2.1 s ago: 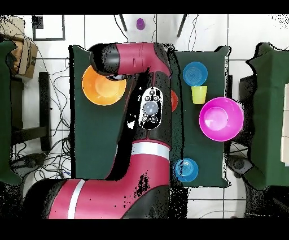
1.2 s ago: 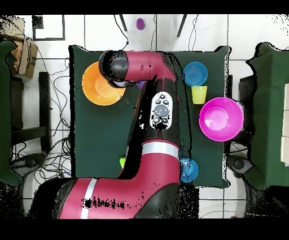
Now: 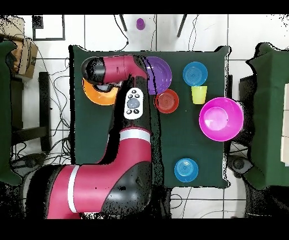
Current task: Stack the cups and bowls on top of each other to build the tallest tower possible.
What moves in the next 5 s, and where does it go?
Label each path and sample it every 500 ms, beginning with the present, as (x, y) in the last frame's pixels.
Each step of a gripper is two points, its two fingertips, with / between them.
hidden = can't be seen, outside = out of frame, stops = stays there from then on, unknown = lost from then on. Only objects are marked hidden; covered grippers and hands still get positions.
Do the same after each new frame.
gripper: (115, 78)/(123, 81) (117, 74)/(125, 77) (117, 66)/(126, 70) (123, 65)/(132, 69) (131, 70)/(139, 74) (128, 73)/(136, 77) (124, 77)/(133, 81) (126, 76)/(134, 80) stops

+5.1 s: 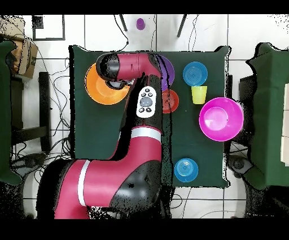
orange bowl: (107, 82) (109, 75) (109, 75) (109, 75) (110, 73) (113, 70) (115, 66) (113, 63) (117, 58) (144, 54) (181, 54)
gripper: (127, 77)/(135, 80) (130, 77)/(131, 78) (130, 76)/(131, 77) (130, 76)/(131, 76) (130, 73)/(131, 74) (130, 72)/(130, 72) (127, 67)/(127, 67) (125, 61)/(125, 61) (131, 57)/(131, 57) (165, 53)/(165, 53) (206, 54)/(206, 54)

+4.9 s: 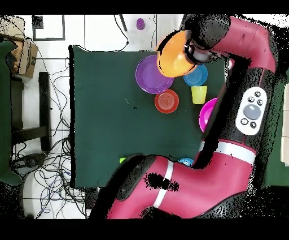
orange bowl: (178, 54) (181, 54) (164, 59) (151, 65) (147, 64) (148, 66) (158, 71) (156, 69) stops
gripper: (203, 54)/(203, 54) (203, 57)/(203, 57) (179, 54)/(179, 54) (163, 55)/(163, 55) (164, 59)/(164, 59) (164, 60)/(164, 60) (161, 59)/(172, 60) (160, 58)/(171, 59) (158, 59)/(168, 60) (154, 58)/(165, 60) (156, 53)/(167, 56)

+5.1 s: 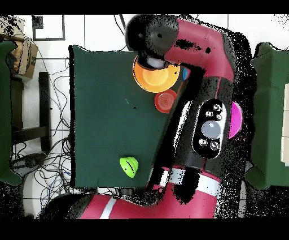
gripper: (157, 52)/(168, 55) (172, 52)/(182, 56) (170, 55)/(180, 59) (170, 61)/(180, 65) (183, 69)/(193, 74) (202, 77)/(211, 81) (200, 83)/(209, 86) (196, 85)/(204, 88) (204, 78)/(213, 82) (216, 74)/(226, 78) (216, 75)/(226, 79)

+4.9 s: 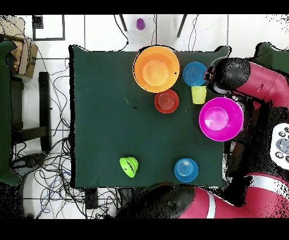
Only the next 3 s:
gripper: (217, 75)/(226, 79) (215, 75)/(225, 78) (214, 75)/(224, 78) (210, 75)/(220, 77) (190, 76)/(200, 77) (181, 78)/(190, 80) (182, 82)/(191, 84)

